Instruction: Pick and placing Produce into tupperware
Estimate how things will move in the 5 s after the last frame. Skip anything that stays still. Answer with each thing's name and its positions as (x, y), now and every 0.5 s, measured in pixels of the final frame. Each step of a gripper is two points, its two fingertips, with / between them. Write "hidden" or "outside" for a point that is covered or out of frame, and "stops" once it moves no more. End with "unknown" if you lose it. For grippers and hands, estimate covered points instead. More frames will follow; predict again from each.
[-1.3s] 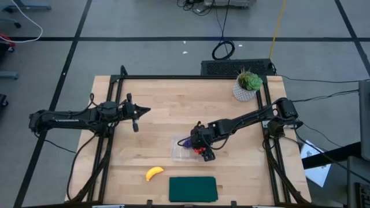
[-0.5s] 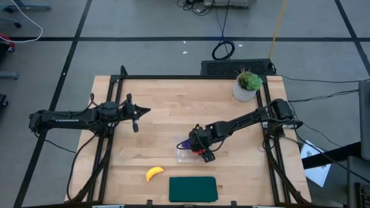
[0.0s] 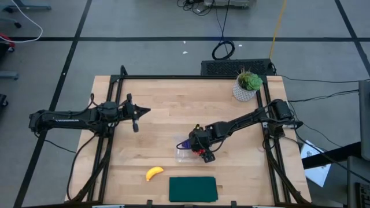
robot's right gripper: (198, 155)/(195, 144) (197, 155)/(194, 144) (199, 154)/(195, 143) (199, 152)/(195, 141) (198, 150)/(195, 142) (197, 148)/(195, 143) (196, 146)/(195, 145) (196, 146)/(196, 146) (194, 141)/(194, 141) (193, 136)/(193, 136) (195, 133)/(195, 133)

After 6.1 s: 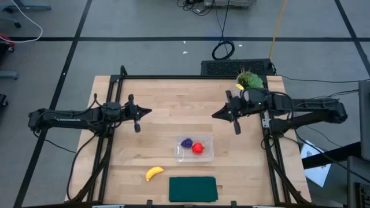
robot's left gripper: (152, 110)/(152, 111) (153, 110)/(153, 111) (153, 110)/(153, 111) (153, 110)/(153, 110) (153, 110)/(153, 110) (153, 110)/(153, 111) (153, 111)/(153, 111) (154, 120)/(154, 121) (153, 121)/(153, 121) (152, 121)/(152, 121) (155, 128)/(155, 129)
robot's right gripper: (212, 116)/(212, 116) (221, 110)/(221, 110) (226, 108)/(226, 108) (225, 111)/(225, 111) (225, 117)/(225, 117) (228, 117)/(228, 117) stops

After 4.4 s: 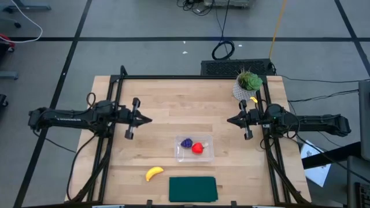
robot's left gripper: (152, 121)/(152, 121) (153, 127)/(153, 127) (157, 132)/(157, 133) (154, 144)/(154, 144) (158, 154)/(158, 154) (156, 157)/(156, 157) (156, 156)/(156, 157) (157, 160)/(157, 160) (157, 161)/(157, 161) (154, 161)/(154, 161) (153, 162)/(153, 162)

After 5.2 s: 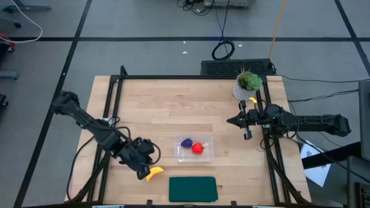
robot's left gripper: (153, 161)/(153, 164) (150, 163)/(153, 173) (150, 162)/(153, 172) (147, 159)/(151, 169) (147, 159)/(151, 169) (148, 158)/(152, 171) (150, 159)/(154, 172) (150, 162)/(154, 175) (150, 162)/(153, 175) (150, 162)/(153, 171) (150, 164)/(151, 171)

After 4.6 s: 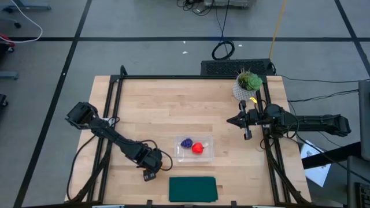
yellow banana: (153, 170) (154, 170) (156, 169) (157, 163) (158, 159) (157, 156) (159, 145) (158, 139) (159, 138) (157, 130) (152, 124)
robot's left gripper: (150, 162)/(153, 171) (151, 164)/(152, 170) (152, 164)/(153, 170) (155, 159)/(154, 166) (154, 154)/(154, 161) (157, 151)/(156, 158) (157, 142)/(157, 149) (154, 135)/(154, 142) (158, 132)/(157, 139) (155, 124)/(155, 132) (152, 119)/(151, 127)

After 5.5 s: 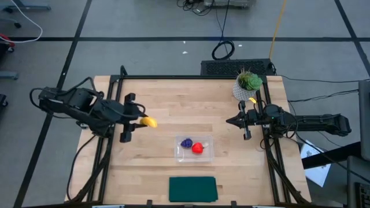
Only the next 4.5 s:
yellow banana: (149, 122) (147, 120) (156, 125) (164, 130) (172, 134) (180, 137) (184, 139) (189, 140) (193, 136) (192, 141)
robot's left gripper: (149, 117)/(148, 125) (147, 116)/(147, 123) (156, 122)/(155, 129) (163, 124)/(160, 131) (174, 131)/(171, 138) (182, 134)/(179, 141) (185, 136)/(183, 142) (189, 137)/(187, 144) (192, 133)/(191, 140) (191, 137)/(191, 144)

